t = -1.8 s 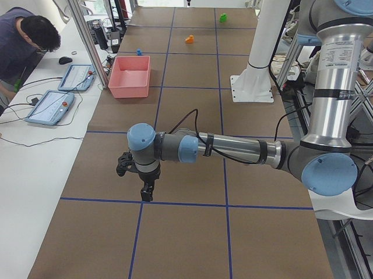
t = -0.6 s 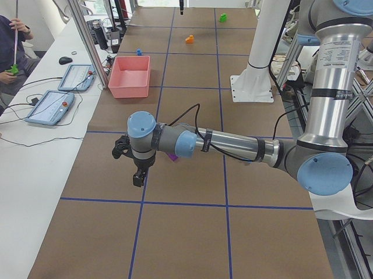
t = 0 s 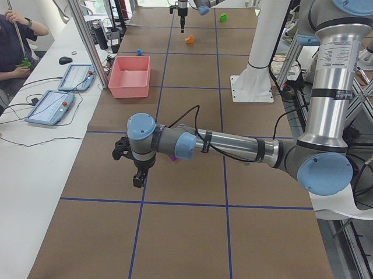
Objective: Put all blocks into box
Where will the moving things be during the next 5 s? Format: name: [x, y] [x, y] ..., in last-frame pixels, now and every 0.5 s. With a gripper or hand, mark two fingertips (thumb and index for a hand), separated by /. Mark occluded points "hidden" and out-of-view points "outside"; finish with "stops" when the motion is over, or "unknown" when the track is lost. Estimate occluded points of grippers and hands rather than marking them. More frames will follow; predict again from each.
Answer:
orange block: [189, 40] [189, 40] [189, 40] [187, 34] [185, 28] [170, 26] [153, 26] [145, 39] [138, 53] [132, 65] [132, 70]
metal stick with green handle: [17, 31] [29, 28] [40, 25] [43, 27] [44, 30] stops
hand on the left: [26, 67]/[30, 69] [36, 59]/[41, 61] [46, 51]/[51, 53] [48, 52]/[53, 55] [48, 54]/[54, 58] stops
hand on the right: [11, 13]/[6, 14] [23, 10]/[18, 10] [36, 8]/[30, 7] [39, 11]/[35, 10] [41, 15]/[37, 15] [41, 16]/[38, 16] stops
robot's left gripper: [142, 185]/[151, 167] [142, 184]/[150, 165] [142, 183]/[150, 164] [144, 174]/[149, 155] [155, 149]/[156, 132] [159, 144]/[165, 130] [164, 143]/[172, 131] [164, 149]/[172, 138] [163, 153]/[171, 142] stops
robot's right gripper: [182, 35]/[182, 30] [187, 43]/[187, 37] [188, 43]/[188, 39] [188, 40]/[188, 38] [184, 31]/[185, 30] [170, 25]/[171, 23] [151, 29]/[153, 27] [137, 46]/[140, 44] [131, 60]/[133, 58] [128, 66]/[130, 64] [123, 61]/[128, 56]

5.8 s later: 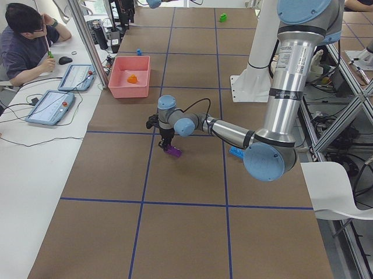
purple block: [173, 151] [171, 133] [166, 114] [158, 95] [150, 76] [143, 69] [136, 72] [135, 77] [138, 85] stops
small blue block: [139, 52] [139, 52] hidden hidden hidden hidden hidden hidden hidden hidden [133, 73]
metal stick with green handle: [44, 32] [44, 32] [44, 32] [44, 32] [44, 32] [49, 32] [56, 33] [60, 35] [63, 38] stops
hand on the right: [43, 18]/[40, 18] [43, 18]/[40, 18] [43, 18]/[40, 18] [43, 18]/[40, 18] [43, 19]/[40, 19] [45, 25]/[42, 27] [50, 37]/[47, 40] [55, 42]/[53, 46] [59, 43]/[60, 48] [61, 46]/[62, 51] [61, 46]/[63, 52]
robot's left gripper: [166, 150]/[169, 146] [167, 136]/[170, 132] [154, 102]/[156, 98] [145, 75]/[147, 70] [143, 68]/[144, 63] [137, 69]/[137, 65] [129, 73]/[129, 69] [131, 75]/[132, 70] [132, 71]/[132, 60] [138, 88]/[139, 76] [163, 113]/[164, 101]
robot's right gripper: [128, 30]/[132, 24] [138, 27]/[140, 21] [141, 43]/[141, 36] [140, 51]/[140, 43] [139, 55]/[139, 48] [141, 55]/[141, 52] [136, 49]/[136, 46] [130, 41]/[131, 39] [130, 48]/[130, 46] [129, 62]/[130, 60] [129, 64]/[131, 58]

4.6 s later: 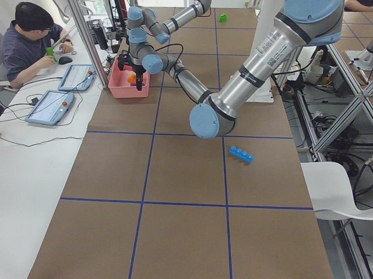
long blue block: [241, 154] [241, 154] [241, 154] [241, 154] [241, 154] [241, 154] [242, 153] [243, 151] [243, 149] [238, 136] [221, 116]
robot's left gripper: [140, 90]/[141, 78] [166, 115]/[167, 103] [198, 125]/[198, 113] [222, 142]/[222, 129] [233, 152]/[233, 139] [236, 155]/[236, 142] [238, 156]/[238, 143] [239, 159]/[239, 146] [242, 155]/[243, 150] [244, 141]/[245, 136] [221, 121]/[221, 115]
robot's right gripper: [129, 63]/[130, 60] [129, 63]/[131, 57] [131, 48]/[134, 42] [151, 37]/[152, 30] [171, 29]/[171, 22] [181, 27]/[180, 19] [186, 23]/[184, 15] [190, 19]/[189, 12] [192, 18]/[190, 11] [196, 14]/[193, 8] [198, 13]/[195, 7]

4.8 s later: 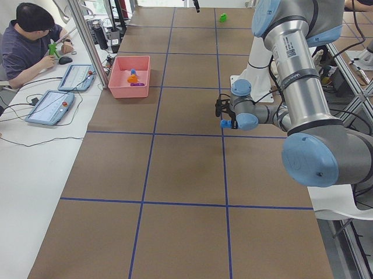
long blue block: [233, 124] [198, 100] [178, 86] [160, 72] [144, 61] [141, 63] [140, 67] [139, 73] [139, 80] stops
green block: [223, 18] [223, 18] [223, 18] [223, 18] [223, 18] [223, 18] [223, 18] [221, 17] [220, 17] [206, 18] [187, 20]
robot's left gripper: [232, 128]/[232, 123] [198, 104]/[198, 99] [172, 85]/[173, 80] [152, 72]/[152, 68] [144, 66]/[144, 61] [143, 66]/[143, 61] [133, 72]/[133, 67] [132, 71]/[131, 66] [138, 75]/[136, 63] [143, 73]/[140, 62] [146, 83]/[145, 72]
robot's right gripper: [198, 13]/[195, 7] [201, 14]/[198, 8] [210, 16]/[205, 11] [221, 14]/[216, 10] [225, 17]/[219, 14] [223, 19]/[218, 16] [219, 20]/[217, 19] [219, 21]/[217, 20] [218, 21]/[216, 20] [211, 16]/[209, 16] [188, 8]/[187, 6]

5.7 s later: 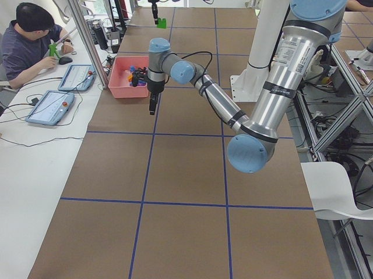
green block: [161, 23] [155, 41] [149, 59] [144, 73] stops
hand on the left: [52, 56]/[57, 59] [52, 56]/[57, 59] [52, 56]/[57, 59] [51, 54]/[56, 57] [49, 42]/[54, 45] [47, 31]/[51, 34] [38, 28]/[39, 28] [27, 28]/[25, 23] [18, 28]/[13, 19] [14, 27]/[8, 20] [9, 27]/[3, 20]
robot's left gripper: [152, 115]/[155, 103] [156, 130]/[160, 118] [159, 135]/[163, 123] [158, 136]/[161, 124] [153, 141]/[157, 129] [157, 161]/[160, 146] [164, 190]/[170, 171] [174, 207]/[180, 186] [172, 209]/[176, 187] stops
robot's right gripper: [156, 26]/[156, 24] [134, 53]/[134, 51] [132, 64]/[132, 61] [131, 62]/[131, 56] [145, 40]/[143, 33] [169, 24]/[167, 18] [183, 16]/[182, 11] [189, 9]/[189, 5] [191, 7]/[191, 3] [191, 7]/[191, 3] [188, 7]/[189, 3]

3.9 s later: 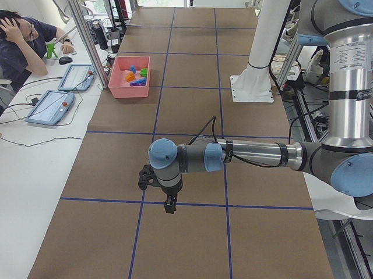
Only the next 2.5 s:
hand on the left: [19, 28]/[14, 19] [15, 27]/[9, 20] [10, 27]/[4, 20] stops
robot's left gripper: [173, 209]/[178, 188] [170, 209]/[174, 187] [170, 208]/[174, 187] [169, 208]/[173, 187] [166, 206]/[171, 185] [166, 205]/[171, 184]

